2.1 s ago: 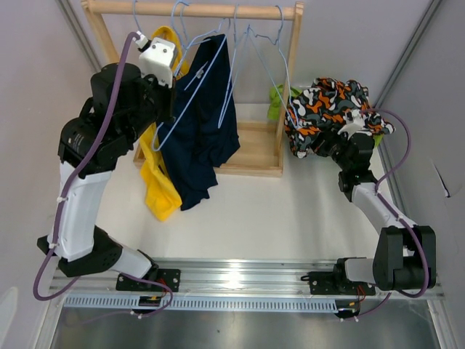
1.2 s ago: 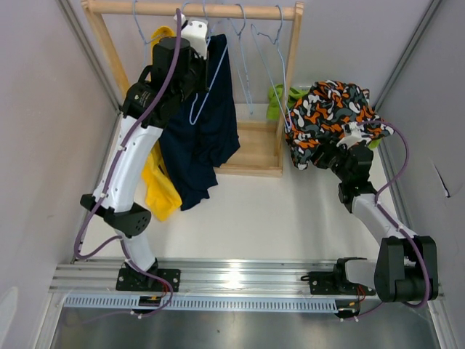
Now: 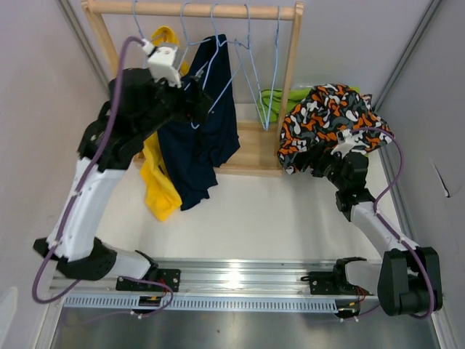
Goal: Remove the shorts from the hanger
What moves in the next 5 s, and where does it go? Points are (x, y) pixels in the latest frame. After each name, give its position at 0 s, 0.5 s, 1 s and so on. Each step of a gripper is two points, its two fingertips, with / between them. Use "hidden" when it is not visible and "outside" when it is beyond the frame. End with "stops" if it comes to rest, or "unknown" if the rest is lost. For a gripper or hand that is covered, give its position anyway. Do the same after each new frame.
orange camouflage shorts: (331, 125) (331, 127) (334, 137) (338, 143) stops
navy shorts: (199, 127) (199, 127) (199, 127) (199, 127) (199, 125) (194, 119) (193, 167) (192, 201) (199, 198) (201, 203) (197, 204)
light blue wire hanger: (189, 62) (189, 62) (189, 62) (189, 62) (188, 61) (180, 54) (196, 133) (205, 178) (202, 144) (203, 150) (202, 151)
robot's left gripper: (184, 95)/(211, 101) (163, 78)/(192, 81) (169, 66)/(191, 68) (179, 68)/(193, 69) (187, 70)/(187, 70) (173, 59)/(173, 59) (161, 133)/(161, 133) (197, 208)/(197, 208) (185, 155)/(185, 155) (188, 166)/(188, 166) (185, 168)/(185, 168)
robot's right gripper: (292, 155)/(308, 158) (297, 158)/(315, 161) (298, 160)/(317, 163) (299, 158)/(318, 160) (303, 152)/(322, 154) (304, 149)/(324, 150) (307, 144)/(328, 143) (298, 158)/(315, 147) (300, 165)/(315, 146) (285, 150)/(300, 134) (263, 157)/(267, 152)

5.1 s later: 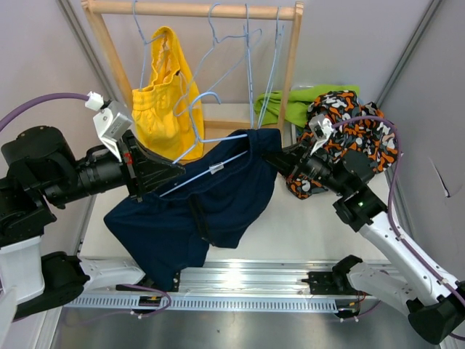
navy shorts: (196, 204) (216, 195) (237, 187) (244, 191) (261, 194) (340, 98) (324, 136) (322, 142) stops
light blue wire hanger: (219, 64) (219, 64) (219, 64) (219, 64) (219, 64) (219, 64) (219, 64) (220, 65) (221, 63) (231, 58) (222, 70)
light blue wire hanger: (202, 151) (199, 145) (196, 139) (204, 118) (186, 119) (153, 137) (174, 130) (178, 83) (180, 60) (198, 55) (198, 62)
robot's left gripper: (184, 168)/(184, 168) (189, 173)/(189, 173) (184, 173)/(184, 173) (182, 163)/(182, 163) (177, 152)/(177, 152) (147, 162)/(147, 162) (166, 142)/(166, 142) (172, 92)/(172, 92) (177, 64)/(177, 64) (197, 50)/(199, 50) (202, 57)/(206, 57)
robot's right gripper: (264, 153)/(264, 153) (314, 126)/(314, 126) (318, 125)/(318, 125) (306, 131)/(306, 131) (300, 126)/(300, 126) outside (332, 91)/(344, 99) (336, 115)/(355, 127) (321, 138)/(340, 146) (309, 148)/(328, 154) (308, 150)/(327, 156)

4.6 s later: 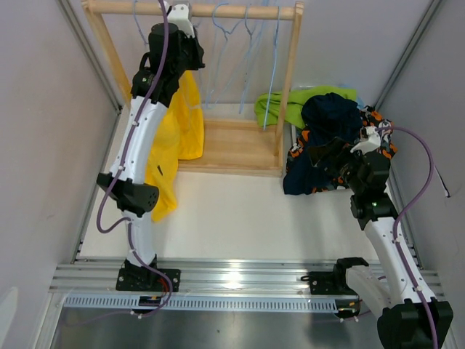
yellow shorts: (166, 124) (166, 124) (166, 124) (166, 124) (166, 124) (167, 124) (167, 137) (163, 171) (175, 194) (216, 198) (225, 203)
light blue wire hanger: (232, 57) (220, 73) (229, 68) (225, 64) (226, 63) (225, 63) (226, 63) (229, 63) (229, 64) stops
light blue wire hanger: (201, 55) (198, 64) (183, 64) (193, 64) stops
light blue wire hanger: (150, 62) (150, 62) (150, 62) (150, 62) (150, 62) (151, 62) (155, 78) (165, 124) (179, 156) (200, 161) (206, 158)
robot's left gripper: (200, 51)/(202, 51) (200, 61)/(207, 61) (170, 62)/(196, 63) (123, 67)/(159, 68) (123, 72)/(154, 70) (150, 73)/(152, 73) (146, 66)/(146, 66) (135, 128)/(135, 128) (183, 197)/(183, 197) (180, 188)/(180, 188) (185, 180)/(185, 180)
robot's right gripper: (309, 148)/(328, 154) (308, 150)/(327, 155) (304, 153)/(324, 158) (305, 158)/(325, 163) (308, 158)/(330, 163) (308, 159)/(331, 164) (308, 159)/(330, 163) (309, 150)/(331, 149) (299, 159)/(316, 147) (297, 167)/(312, 152) (290, 165)/(302, 152)

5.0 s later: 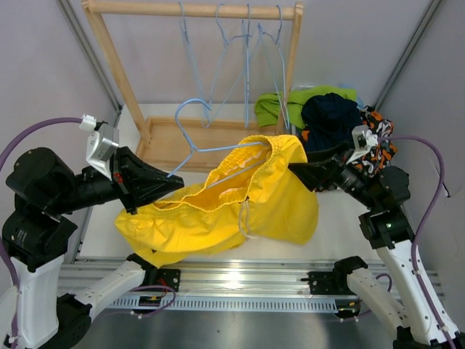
yellow shorts: (225, 204) (240, 191) (240, 201) (262, 195) (327, 129) (328, 123) (318, 139) stops
light blue wire hanger: (206, 158) (212, 152) (190, 123) (145, 99) (116, 104) (129, 78) (150, 64) (157, 58) (153, 62) (150, 64) (150, 64)
robot's left gripper: (185, 180)/(185, 180) (183, 178)/(183, 178) (179, 171)/(179, 171) (144, 133)/(144, 133) (114, 139)/(114, 139) (136, 104)/(136, 104) (151, 74)/(151, 74) (164, 66)/(164, 66) (160, 73)/(160, 73) (138, 111)/(160, 112) (124, 146)/(155, 160)
robot's right gripper: (289, 164)/(299, 154) (319, 139)/(319, 139) (333, 141)/(333, 141) (290, 151)/(290, 151) (374, 17)/(374, 17) (361, 65)/(375, 78) (333, 117)/(346, 130) (316, 129)/(331, 138) (314, 131)/(329, 140) (314, 132)/(333, 141) (332, 121)/(354, 117)

